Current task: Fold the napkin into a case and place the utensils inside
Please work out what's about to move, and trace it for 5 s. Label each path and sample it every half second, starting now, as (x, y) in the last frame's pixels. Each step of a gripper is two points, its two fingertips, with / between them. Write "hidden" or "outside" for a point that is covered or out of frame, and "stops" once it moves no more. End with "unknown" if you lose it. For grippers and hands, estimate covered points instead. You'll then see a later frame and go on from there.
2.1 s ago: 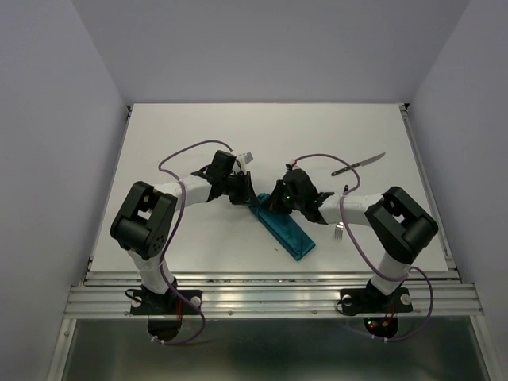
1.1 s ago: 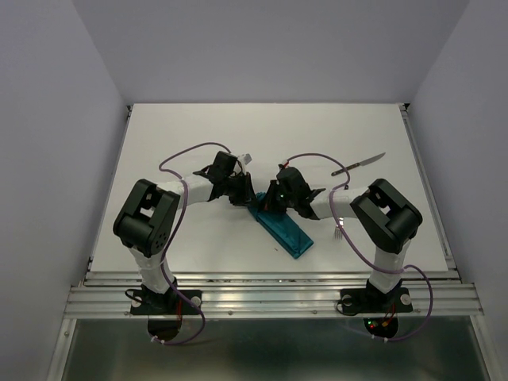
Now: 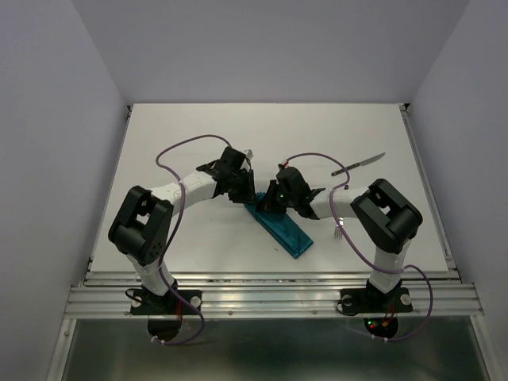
robot's right gripper: (257, 207)/(257, 207) (257, 207)/(257, 207) (258, 207)/(258, 207) (262, 201)/(264, 201) (268, 214)/(272, 213) (270, 214)/(270, 214) (269, 213)/(269, 213) (267, 212)/(267, 212) (264, 213)/(264, 213) (265, 219)/(265, 219) (264, 213)/(266, 213)

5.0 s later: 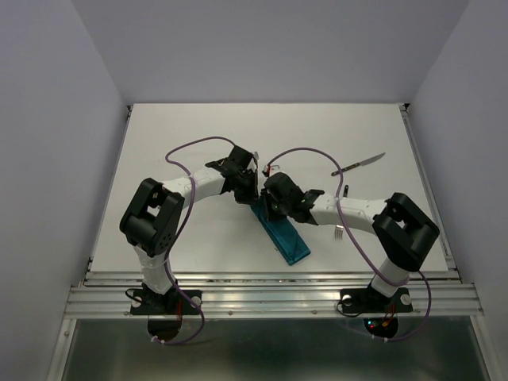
robot's right gripper: (264, 213)/(266, 213) (261, 209)/(265, 208) (262, 207)/(263, 206) (262, 206)/(262, 206) (261, 204)/(261, 204) (258, 211)/(258, 211) (259, 207)/(265, 206) (268, 196)/(268, 196) (265, 202)/(265, 202) stops

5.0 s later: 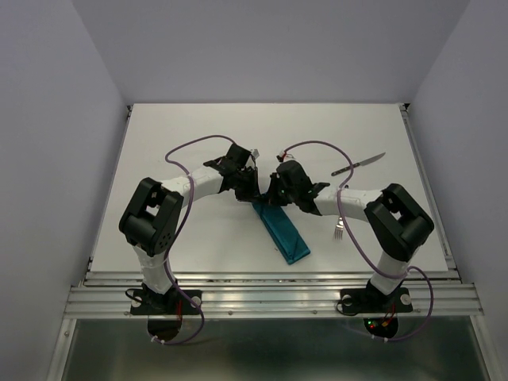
robot's left gripper: (263, 202)/(263, 202) (262, 203)/(262, 203) (262, 203)/(262, 203) (260, 203)/(263, 203) (262, 199)/(263, 199) (264, 203)/(264, 203) (267, 202)/(267, 202) (264, 185)/(264, 185) (256, 202)/(256, 202) stops
robot's right gripper: (264, 198)/(264, 198) (259, 204)/(259, 204) (258, 204)/(258, 204) (261, 199)/(261, 199) (272, 205)/(272, 205) (275, 208)/(275, 208) stops

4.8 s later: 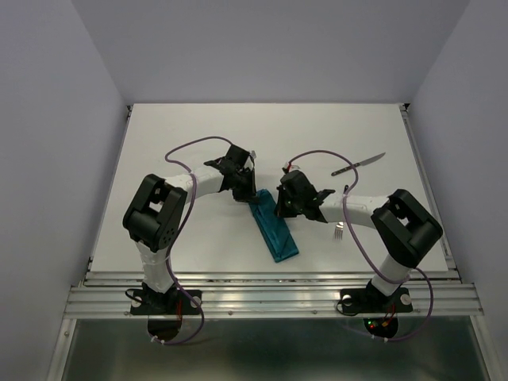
teal cloth napkin: (274, 225) (273, 225) (273, 225) (270, 225) (268, 225) (268, 216) (267, 214) (267, 214) (265, 214) (256, 214) (242, 218)
robot's left gripper: (259, 202)/(259, 202) (259, 195)/(259, 195) (248, 182)/(248, 182) (230, 179)/(230, 179) (230, 183)/(230, 183) (230, 187)/(230, 187) (229, 186)/(229, 186) (229, 186)/(229, 186) (229, 186)/(229, 186) (222, 188)/(222, 188) (208, 182)/(208, 182)
robot's right gripper: (275, 211)/(275, 211) (274, 210)/(275, 210) (260, 223)/(273, 219) (258, 231)/(269, 227) (261, 228)/(262, 228) (259, 218)/(259, 218) (250, 218)/(258, 214) (252, 219)/(261, 215) (250, 221)/(258, 218) (250, 218)/(250, 218) (236, 220)/(236, 220)

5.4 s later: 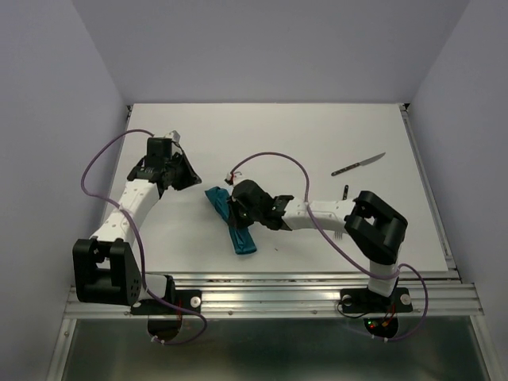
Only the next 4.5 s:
teal cloth napkin: (233, 219) (221, 220) (224, 216) (232, 214) (243, 212) (248, 210) (251, 208) (250, 208) (249, 206) (250, 194)
robot's left gripper: (200, 180)/(200, 180) (194, 181)/(194, 181) (193, 181)/(193, 181) (193, 181)/(193, 181) (193, 181)/(193, 181) (198, 182)/(198, 182) (228, 188)/(228, 188) (232, 183)/(232, 183) (229, 185)/(229, 185) (222, 184)/(222, 184)
robot's right gripper: (229, 221)/(229, 221) (220, 219)/(220, 219) (218, 217)/(218, 217) (231, 214)/(231, 214) (244, 210)/(244, 210) (255, 206)/(257, 206) (272, 194)/(272, 194) (263, 222)/(263, 222) (270, 229)/(270, 229) (279, 206)/(279, 206)

